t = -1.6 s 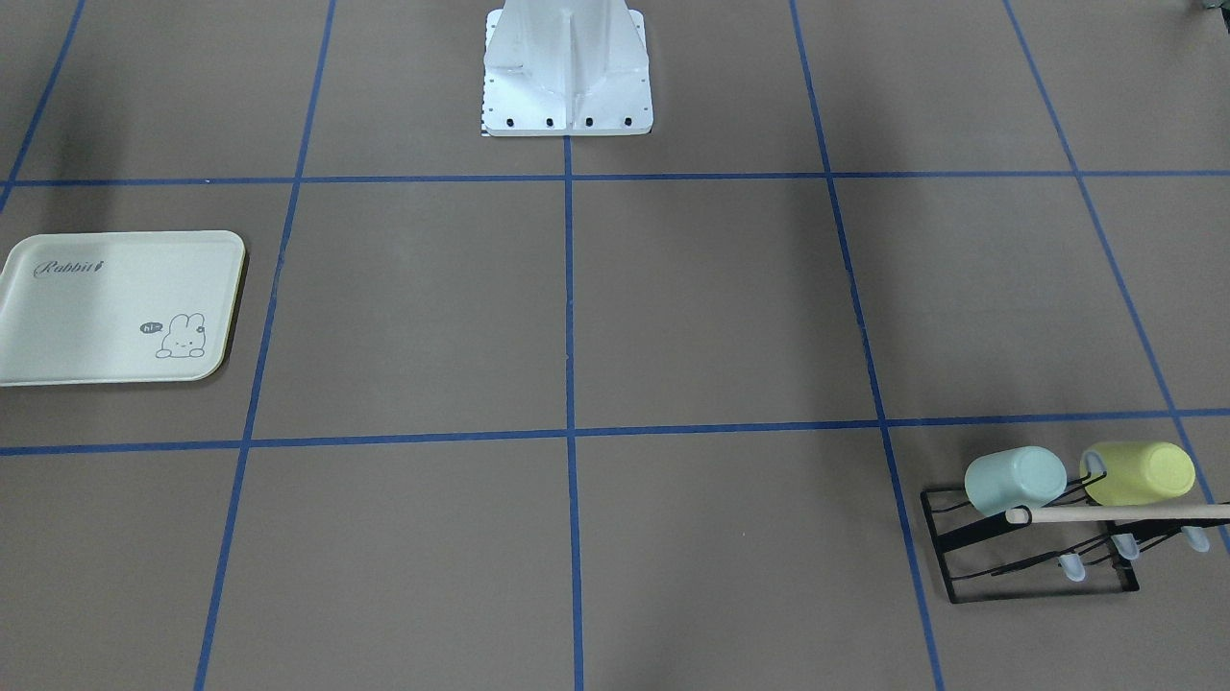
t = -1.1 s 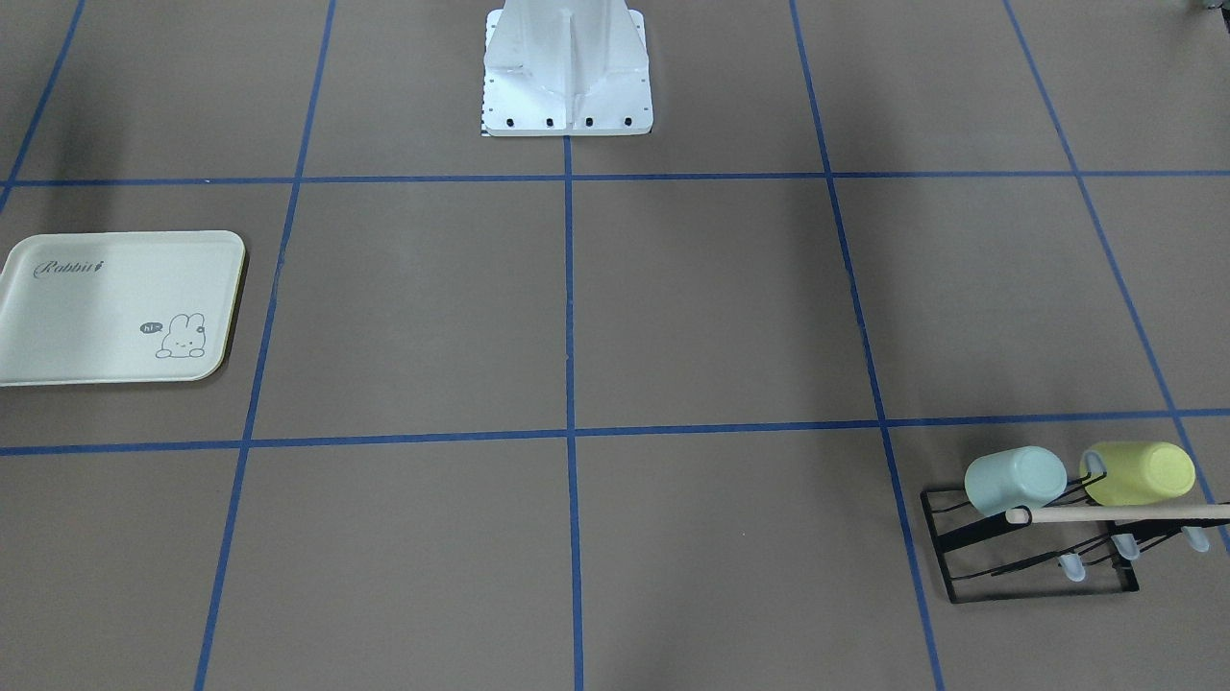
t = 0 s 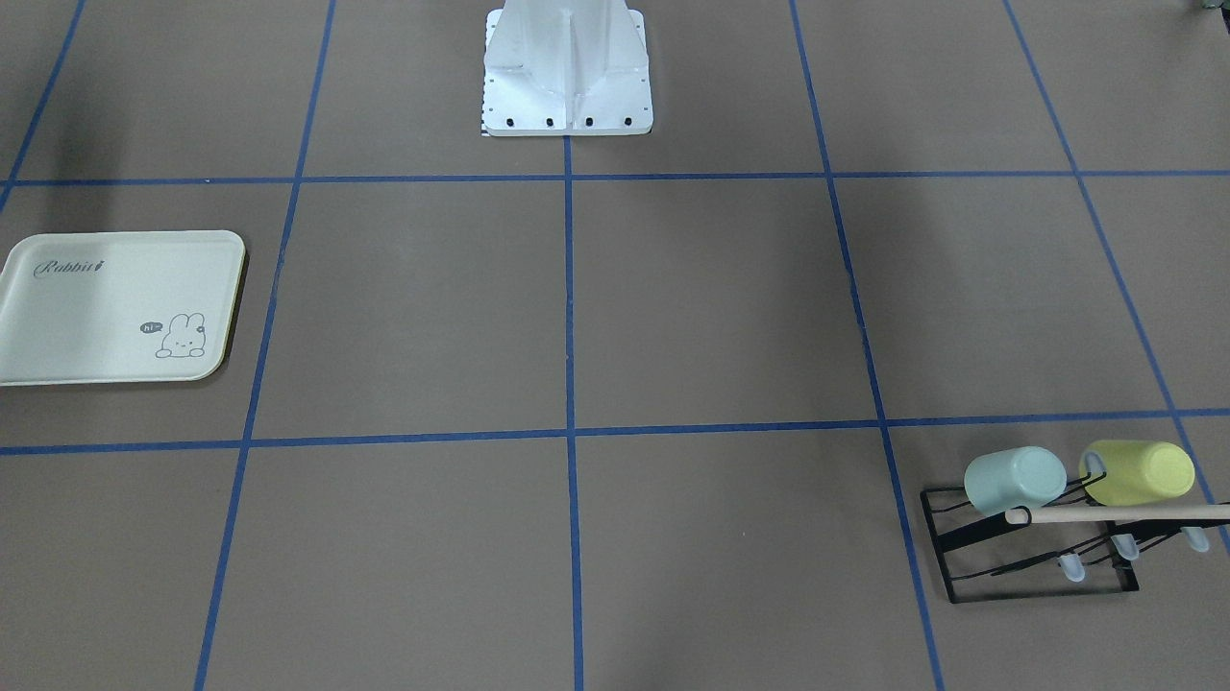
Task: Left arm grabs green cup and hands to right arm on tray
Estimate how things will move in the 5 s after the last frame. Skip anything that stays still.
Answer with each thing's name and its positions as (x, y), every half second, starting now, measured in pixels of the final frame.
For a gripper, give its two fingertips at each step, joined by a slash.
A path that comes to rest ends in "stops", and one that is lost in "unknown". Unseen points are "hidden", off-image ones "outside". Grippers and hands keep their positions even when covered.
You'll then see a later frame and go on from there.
robot's left gripper: outside outside/(1208, 265) (1190, 345)/(1105, 311) (1142, 423)/(1053, 400) (1105, 453)/(1017, 435) (1079, 459)/(993, 443) (1075, 481)/(991, 464) (1066, 485)/(986, 468) (1059, 485)/(989, 469) (1066, 487)/(995, 473) (1064, 489)/(999, 475)

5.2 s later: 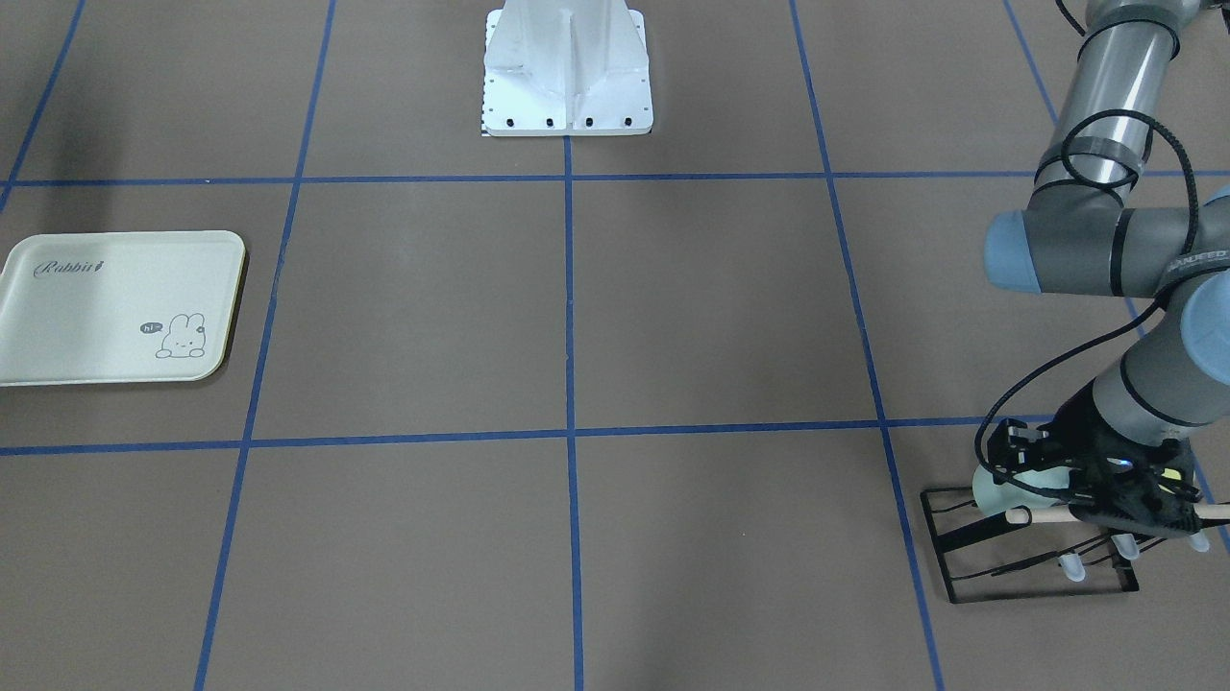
pale green cup: (1021, 482) (1033, 464) (1045, 446) (1026, 435) (998, 424) (866, 327) (733, 230) (615, 139) (591, 88) (566, 36) (556, 26)
robot's left gripper: (1060, 488)/(1000, 476) (1059, 480)/(998, 466) (1085, 445)/(1017, 431) (1107, 416)/(1034, 406) (1043, 410)/(980, 408) (859, 317)/(805, 310) (708, 208)/(662, 188) (649, 143)/(610, 115) (605, 78)/(573, 43) (596, 55)/(574, 15) (592, 26)/outside
robot's right gripper: outside outside outside outside outside outside (68, 198)/(45, 228) (188, 145)/(177, 200) (338, 60)/(326, 132) outside/(395, 45) outside/(414, 1)

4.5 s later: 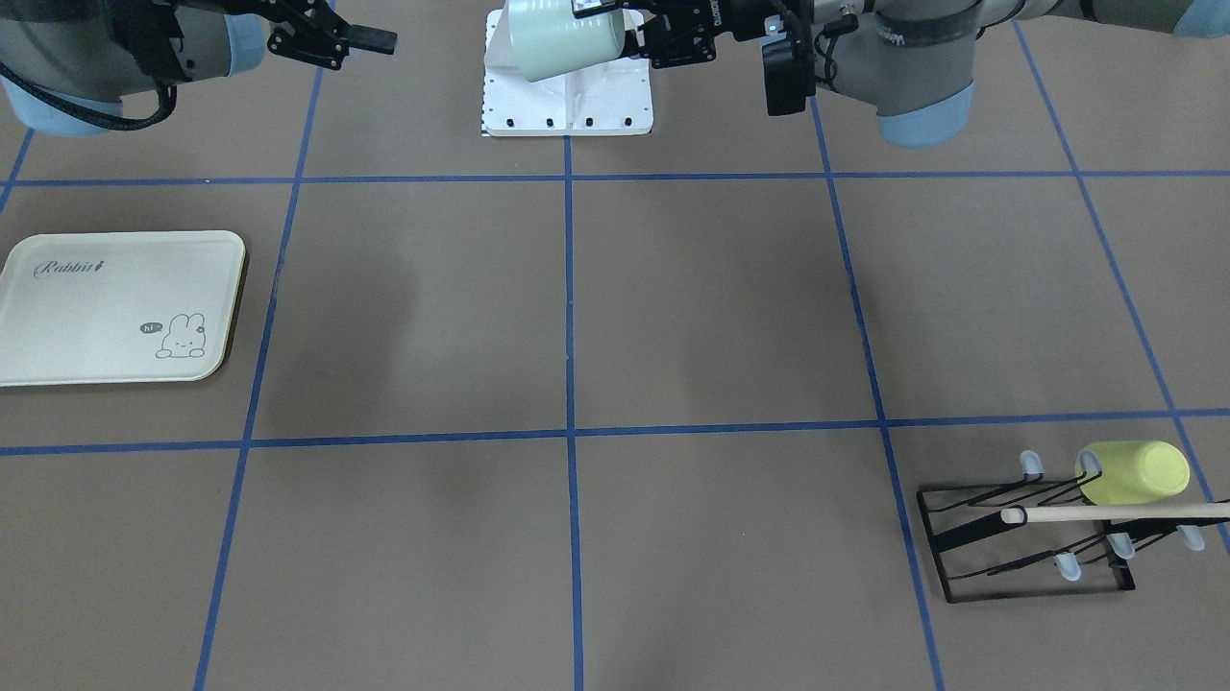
pale green cup: (565, 35) (555, 26) (545, 18) (536, 14) (529, 15) (528, 14) (527, 14) (526, 16) (525, 18) (525, 21) (505, 30)
robot's left gripper: (596, 54)/(575, 14) (592, 26)/outside (575, 25)/outside (561, 30)/outside (556, 32)/outside (553, 34)/outside (553, 31)/outside (552, 25)/outside (552, 25)/outside (553, 28)/outside (567, 45)/outside
robot's right gripper: outside/(396, 43) outside/(414, 1) outside/(439, 6) outside/(470, 11) outside/(485, 11) outside/(497, 9) outside/(504, 5) outside/(503, 6) outside/(506, 0) outside outside

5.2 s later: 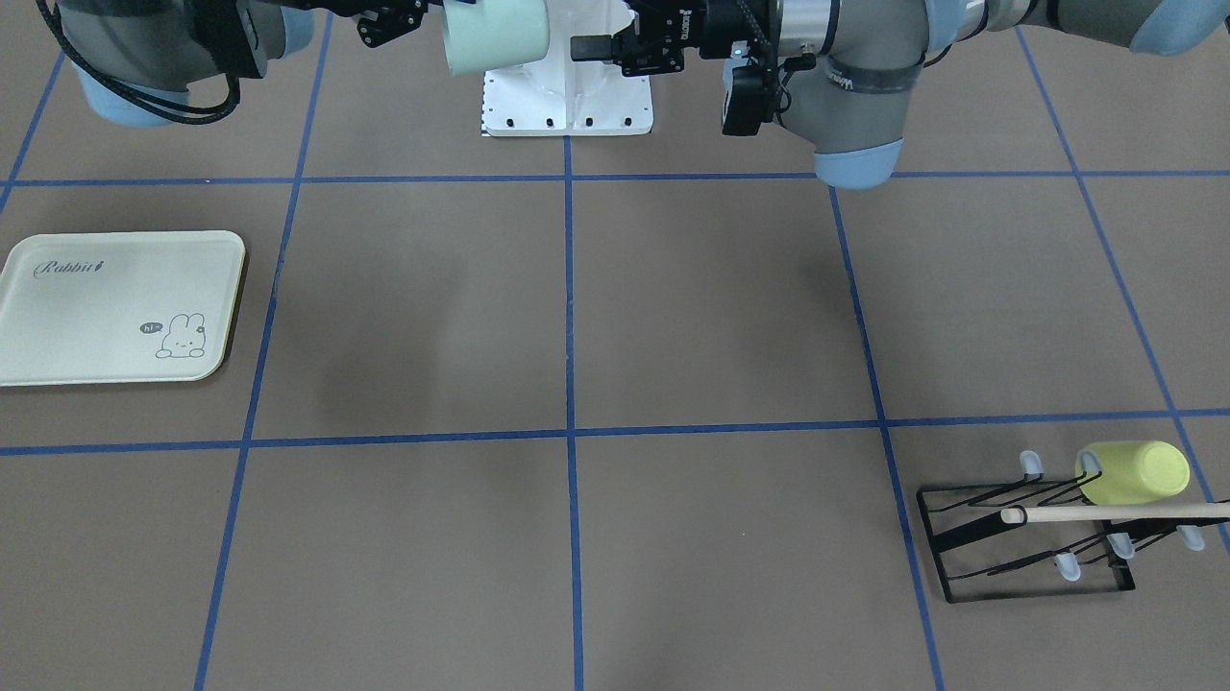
pale green cup: (496, 35) (444, 118) (393, 201) (311, 236) (223, 262) (148, 277) (101, 265) (61, 256) (57, 260) (57, 273) (50, 283)
robot's left gripper: (572, 52)/outside (580, 95)/(562, 40) (597, 168)/(562, 129) (663, 220)/(613, 192) (736, 261)/(681, 240) (829, 298)/(774, 279) (929, 326)/(870, 303) (1073, 339)/(1005, 314) (1220, 317)/(1146, 293) outside outside
robot's right gripper: outside/(478, 2) (435, 79)/(434, 81) (395, 181)/(394, 182) (349, 275)/(347, 275) (266, 296)/(264, 296) (169, 267)/(166, 268) (116, 252)/(114, 252) (97, 251)/(94, 251) (92, 255)/(90, 255) (93, 269)/(91, 269) (76, 282)/(74, 282)

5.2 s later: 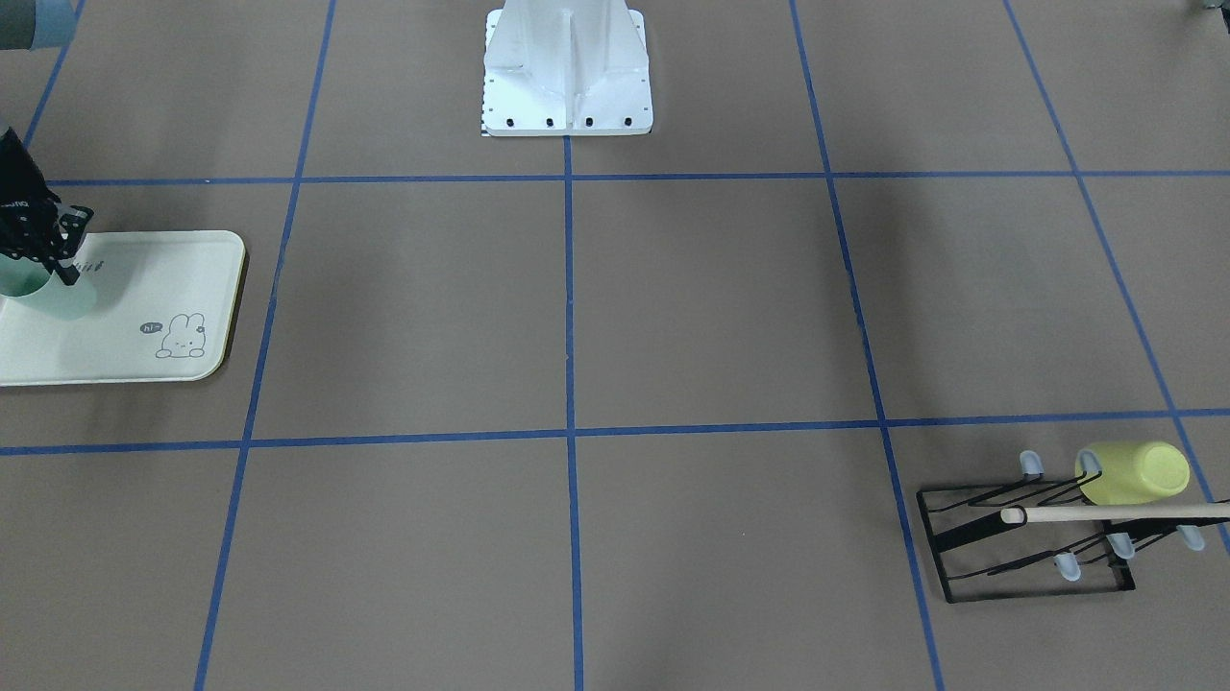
pale green cup: (44, 286) (61, 286) (78, 286) stops
robot's right gripper: (73, 283)/(71, 283) (110, 287)/(106, 287) (140, 273)/(86, 276) (89, 256)/(15, 264) (11, 252)/outside outside outside outside outside outside outside

